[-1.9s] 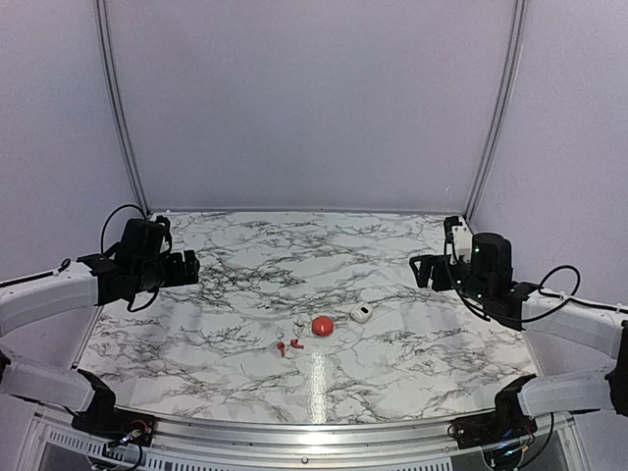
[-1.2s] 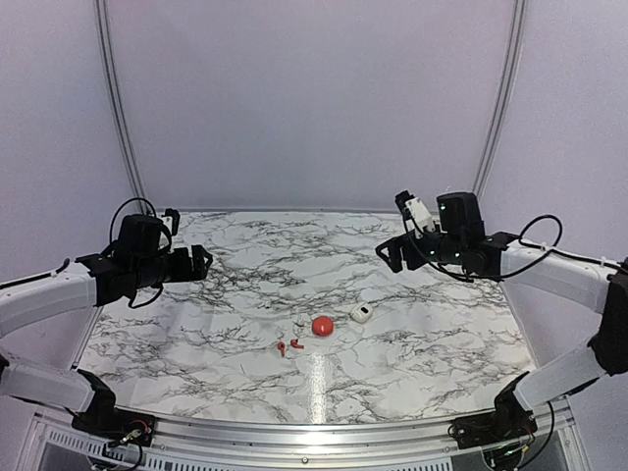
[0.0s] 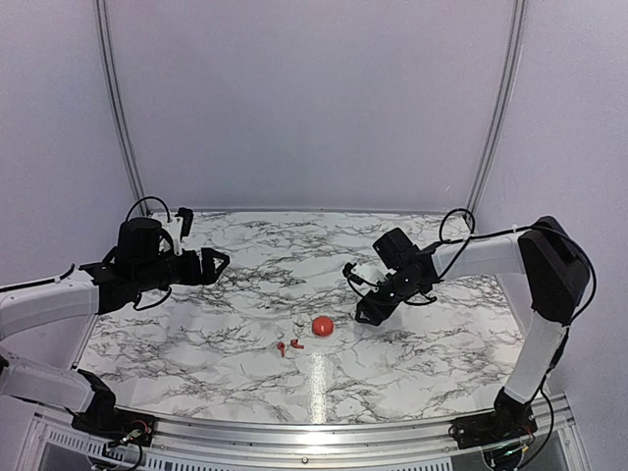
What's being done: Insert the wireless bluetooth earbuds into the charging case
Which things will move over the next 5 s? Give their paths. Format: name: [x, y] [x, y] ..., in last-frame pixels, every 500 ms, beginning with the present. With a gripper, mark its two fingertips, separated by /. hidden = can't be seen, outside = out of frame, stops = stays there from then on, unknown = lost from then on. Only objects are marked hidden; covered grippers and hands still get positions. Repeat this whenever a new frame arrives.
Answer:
white charging case: hidden hidden hidden hidden hidden hidden hidden [321, 299] [320, 304] [322, 312] [324, 316]
robot's left gripper: [198, 259]/[228, 260] [203, 261]/[233, 263] [215, 269]/[243, 272] [261, 273]/[283, 278] [291, 284]/[312, 290] [299, 286]/[314, 289] [309, 289]/[316, 291] [312, 290]/[317, 291] [306, 305]/[309, 308] [312, 314]/[314, 321] [315, 318]/[317, 326]
robot's right gripper: [358, 321]/[372, 304] [360, 319]/[370, 308] [349, 307]/[358, 294] [322, 291]/[333, 275] [312, 305]/[323, 287] [311, 297]/[323, 279] [313, 297]/[324, 279] [314, 301]/[327, 279] [331, 295]/[346, 264] [336, 319]/[340, 296] [333, 331]/[333, 316]

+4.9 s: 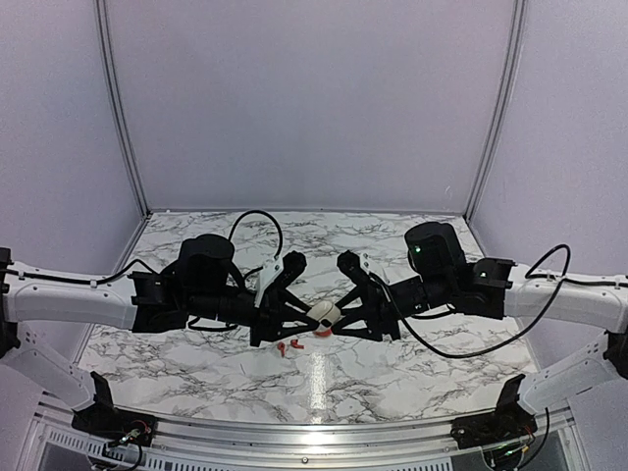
white charging case: [324, 316] [325, 318] [325, 319] [326, 318] [325, 325] [334, 326] [350, 309] [344, 318] [342, 320] [338, 316] [318, 305]
robot's left gripper: [315, 317]/[317, 325] [317, 321]/[318, 329] [316, 316]/[320, 333] [313, 307]/[319, 326] [307, 298]/[314, 314] [302, 290]/[311, 306] [263, 268]/[280, 277] [263, 284]/[278, 297] [263, 292]/[272, 302] [262, 297]/[269, 306] [266, 304]/[270, 309]
robot's right gripper: [333, 330]/[334, 315] [329, 330]/[329, 318] [328, 331]/[328, 327] [330, 329]/[330, 325] [330, 337]/[330, 332] [336, 340]/[336, 335] [354, 326]/[355, 321] [348, 334]/[348, 329] [347, 336]/[348, 330] [347, 338]/[347, 332] [326, 324]/[326, 318]

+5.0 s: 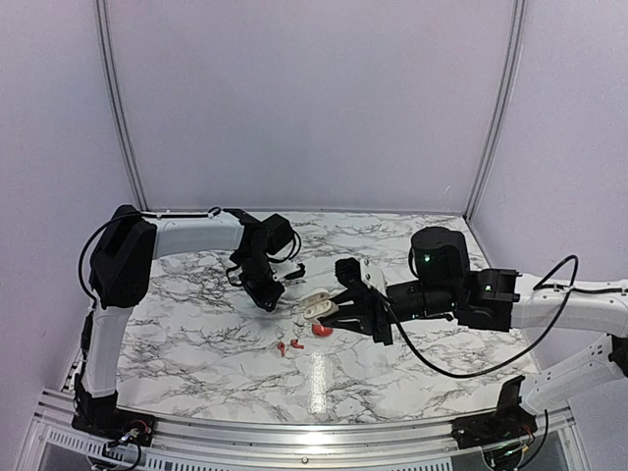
white charging case: [318, 305] [300, 293] [295, 290] [309, 301] [323, 313] [333, 319] [336, 326] [337, 330] [337, 331] [335, 328] [330, 317]
first white earbud: hidden hidden hidden hidden hidden [254, 338] [254, 338] [254, 338] hidden hidden [284, 283]
robot's left gripper: [266, 305]/[270, 310] [264, 309]/[267, 313] [263, 318]/[265, 321] [262, 330]/[264, 332] [259, 328]/[262, 329] [248, 322]/[262, 326] [241, 319]/[250, 332] [249, 324]/[255, 336] [253, 332]/[256, 340] [252, 330]/[254, 334] [269, 280]/[272, 285]
robot's right gripper: [323, 322]/[323, 316] [292, 305]/[292, 299] [311, 323]/[311, 318] [329, 338]/[330, 332] [332, 332]/[333, 326] [335, 332]/[336, 327] [339, 340]/[339, 334] [340, 343]/[340, 338] [340, 346]/[341, 340] [338, 341]/[339, 336] [331, 330]/[332, 324]

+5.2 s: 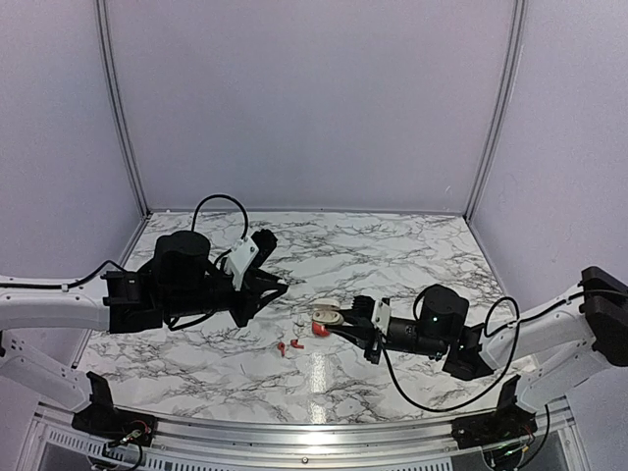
white charging case: [327, 312] [323, 289] [321, 286] [321, 285] [322, 284] [324, 281] [326, 283] [329, 287] [347, 288] [372, 288] [379, 289]
first white earbud: [284, 283] [294, 272] [304, 278] [311, 278] [313, 278] [315, 275] [318, 280] [323, 289] [341, 289] [366, 289] [373, 290]
robot's left gripper: [281, 282]/[284, 287] [292, 272]/[296, 278] [306, 280]/[310, 286] [310, 278]/[314, 284] [311, 279]/[315, 284] [314, 276]/[319, 282] [312, 271]/[321, 284] [293, 251]/[317, 283] [265, 252]/[297, 283] [271, 289]/[293, 310] [277, 303]/[291, 324]
robot's right gripper: [327, 326]/[329, 320] [321, 304]/[324, 299] [318, 299]/[320, 295] [316, 302]/[318, 298] [318, 302]/[320, 298] [320, 298]/[322, 293] [320, 296]/[322, 292] [323, 300]/[325, 295] [353, 298]/[355, 294] [376, 300]/[378, 296] [376, 301]/[378, 297]

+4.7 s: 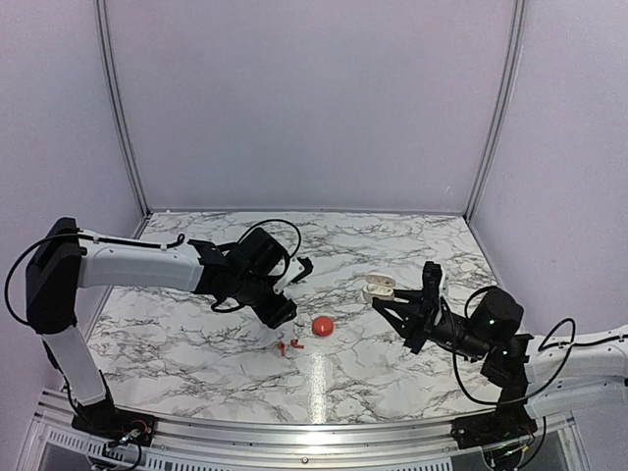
second white earbud: [300, 323] hidden hidden [286, 312] [284, 311] [283, 310] hidden hidden [238, 358] stops
robot's left gripper: [276, 297]/[293, 317] [282, 302]/[295, 324] [292, 298]/[305, 320] [284, 291]/[298, 308] [280, 288]/[292, 301] [280, 298]/[289, 308] [276, 307]/[279, 311] [243, 335]/[247, 339] [236, 352]/[240, 356] stops

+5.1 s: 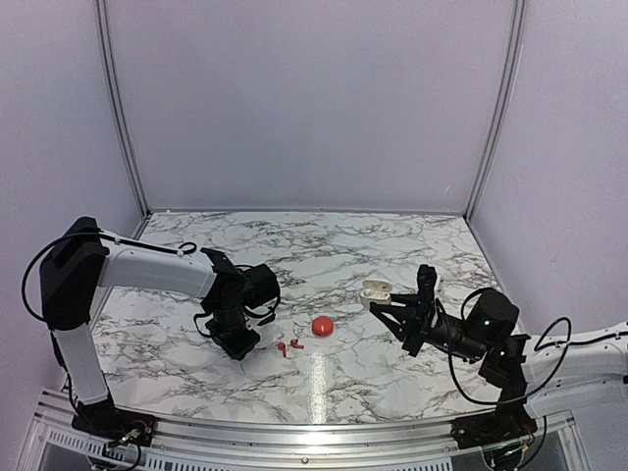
white charging case: [376, 293] [373, 294] [364, 295] [349, 294] [343, 290] [344, 284] [344, 281] [344, 277] [344, 271] [344, 263] [344, 257]
first white earbud: [370, 293] [367, 294] [359, 296] [343, 296] hidden hidden hidden hidden hidden hidden hidden
second white earbud: [238, 358] hidden [282, 259] [307, 264] [332, 267] [343, 266] [350, 266] [353, 263] [353, 256] [351, 255] [348, 255]
robot's left gripper: [232, 354]/[239, 360] [233, 345]/[237, 349] [261, 269]/[265, 273] [301, 260]/[305, 266] [336, 272]/[340, 278] [344, 267]/[348, 272] [350, 267]/[354, 272] [351, 267]/[356, 273] [350, 257]/[355, 262] [347, 254]/[354, 260] [344, 253]/[356, 263]
robot's right gripper: [373, 306]/[375, 302] [372, 307]/[374, 303] [364, 307]/[366, 302] [344, 308]/[346, 302] [337, 298]/[339, 293] [337, 292]/[339, 287] [335, 289]/[337, 284] [335, 288]/[338, 283] [333, 278]/[335, 274] [333, 277]/[336, 273] [334, 273]/[338, 269]

